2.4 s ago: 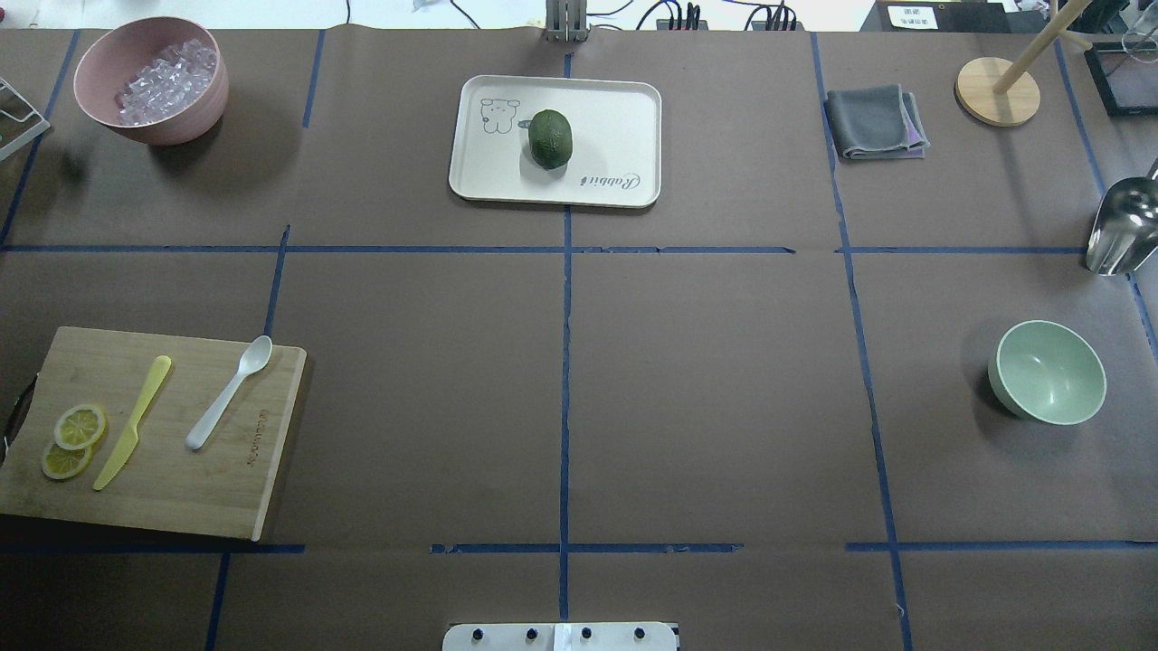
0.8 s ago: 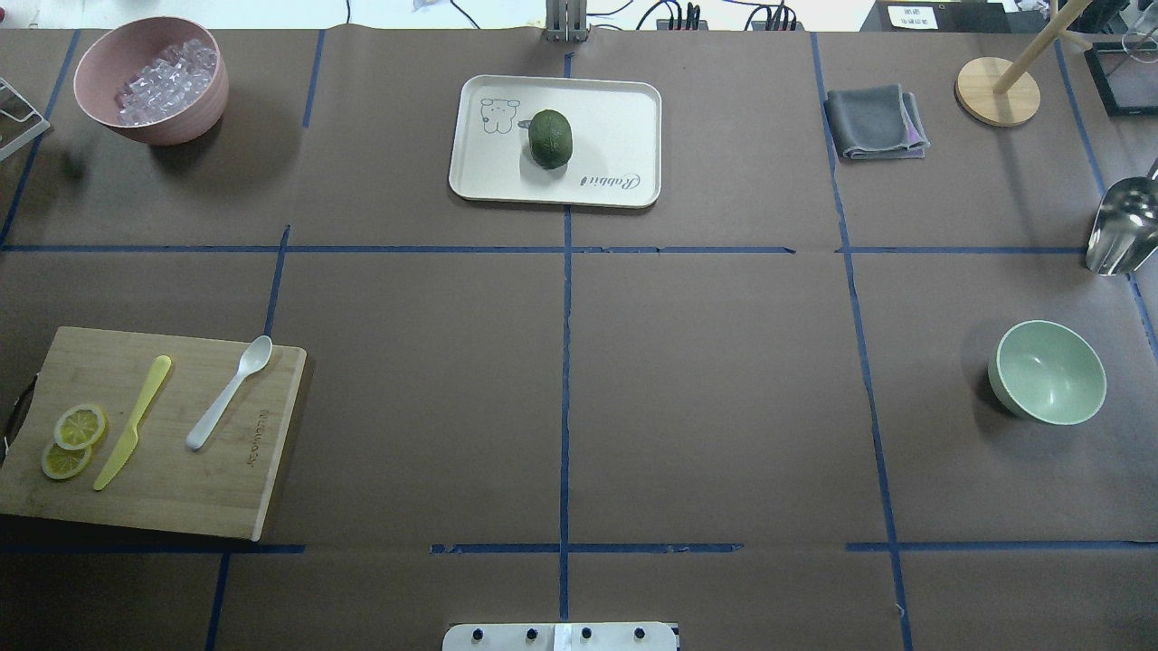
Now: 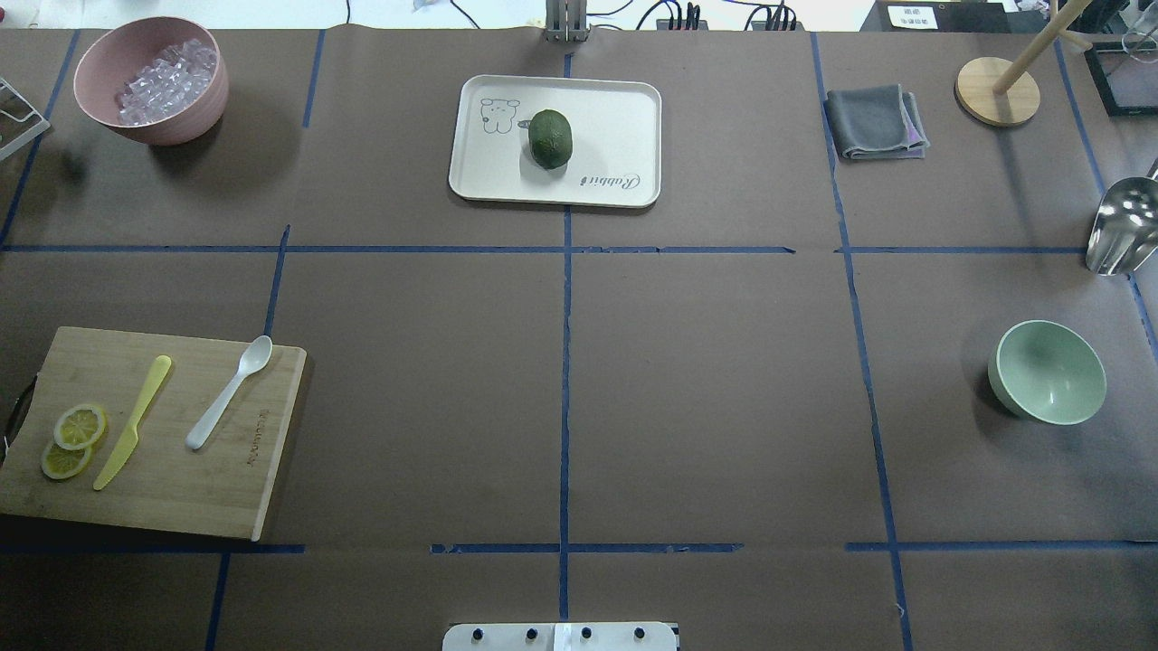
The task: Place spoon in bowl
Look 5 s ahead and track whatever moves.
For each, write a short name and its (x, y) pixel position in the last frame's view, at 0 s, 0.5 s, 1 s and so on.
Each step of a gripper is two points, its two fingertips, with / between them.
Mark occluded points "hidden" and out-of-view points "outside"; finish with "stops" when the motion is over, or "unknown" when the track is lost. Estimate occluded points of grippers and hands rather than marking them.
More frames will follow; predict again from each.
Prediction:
green bowl: (1048, 373) (1048, 373) (1048, 373) (1048, 373) (1048, 373) (1035, 370) (967, 312) (838, 263) (664, 280) (584, 326) (550, 353)
robot's right gripper: outside (1116, 290)/outside (1056, 340)/(1122, 345) (1070, 370)/(1136, 374) (1062, 372)/(1118, 375) (1070, 378)/(1077, 378) (1033, 323)/(1036, 323) (887, 266)/(890, 267) (686, 310)/(689, 311) (612, 358)/(614, 359) (598, 366)/(606, 368)

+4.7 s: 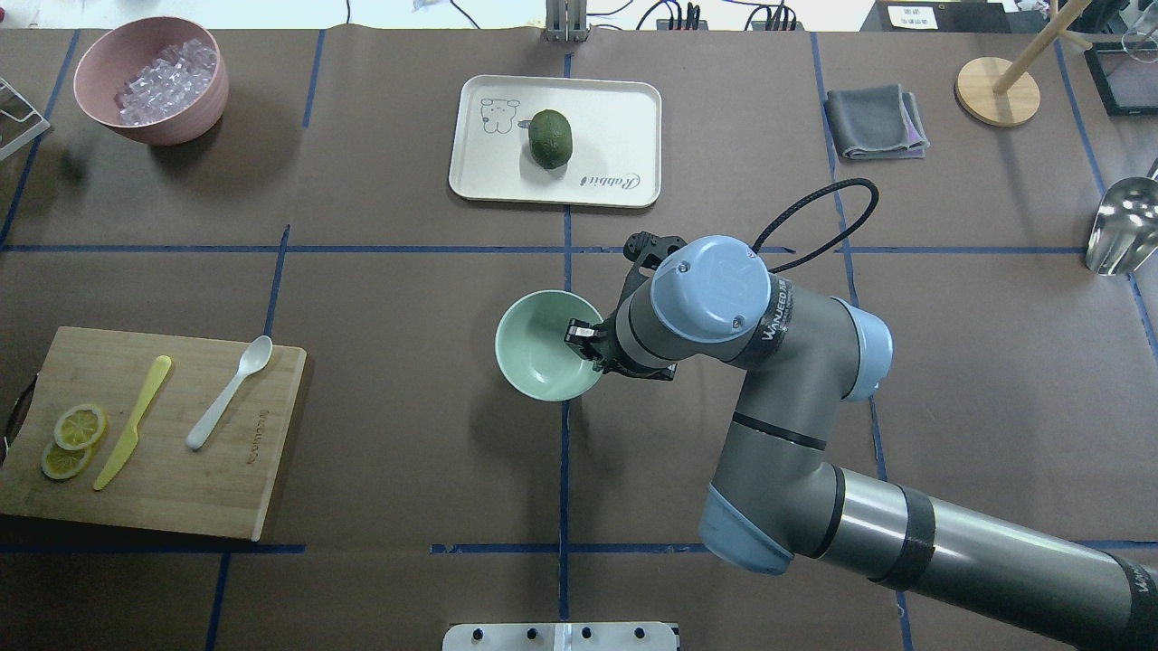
robot's left gripper: outside outside outside outside (37, 300)/(111, 301) (142, 362)/(215, 363) (177, 377)/(246, 380) (196, 392)/(263, 396) (208, 394)/(273, 399) (212, 394)/(273, 399) (222, 395)/(262, 398)
robot's right gripper: (602, 363)/(605, 364) (597, 362)/(617, 369) (610, 320)/(674, 345) (685, 253)/(756, 277) (779, 228)/(851, 241) (863, 219)/(936, 223) (880, 218)/(952, 222) (886, 214)/(958, 219) stops

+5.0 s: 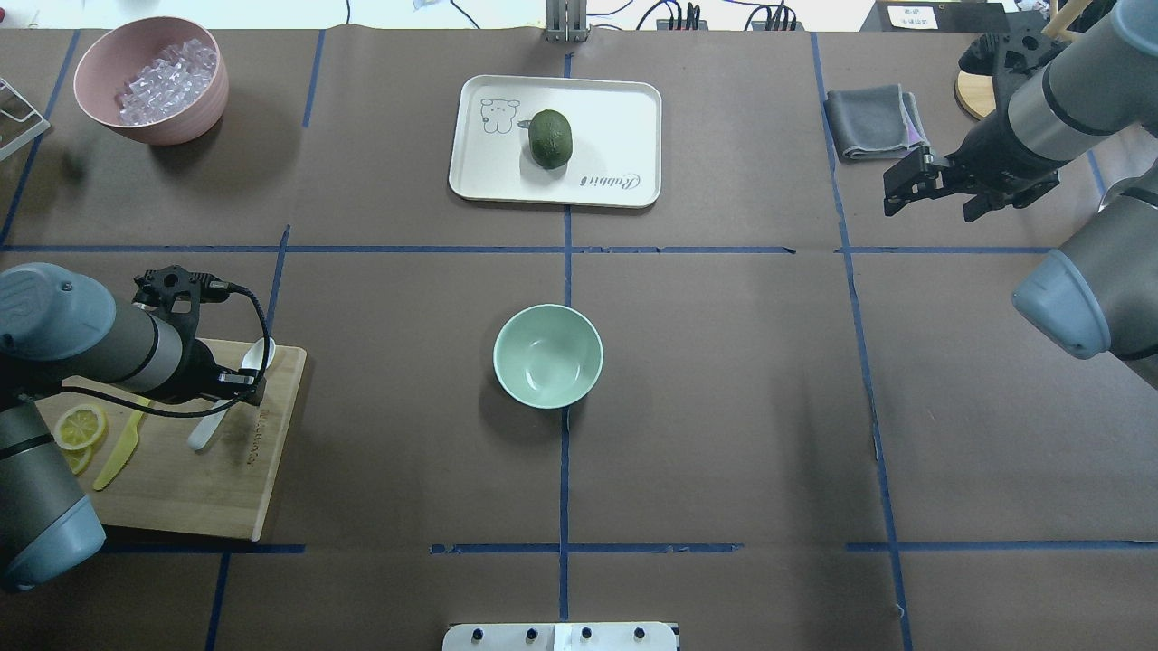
white spoon: (233, 391) (233, 394) (236, 392) (315, 378) (400, 368) (543, 391) (555, 395) (554, 389) (553, 383) stops
robot's left gripper: (221, 395)/(262, 398) (235, 396)/(247, 397) (229, 394)/(241, 394) (220, 370)/(234, 371) (406, 369)/(420, 367) (535, 388)/(548, 384) (547, 389)/(560, 386) (542, 389)/(556, 386) (509, 383)/(576, 364) (379, 332)/(454, 321) (137, 260)/(215, 265)
robot's right gripper: (889, 210)/(962, 214) (888, 209)/(961, 214) (887, 209)/(961, 214) (890, 211)/(963, 216) (947, 211)/(1020, 210) (989, 208)/(1062, 204) (994, 205)/(1066, 201) (995, 204)/(1067, 201) (996, 204)/(1069, 201) (1059, 220)/(1130, 214) outside

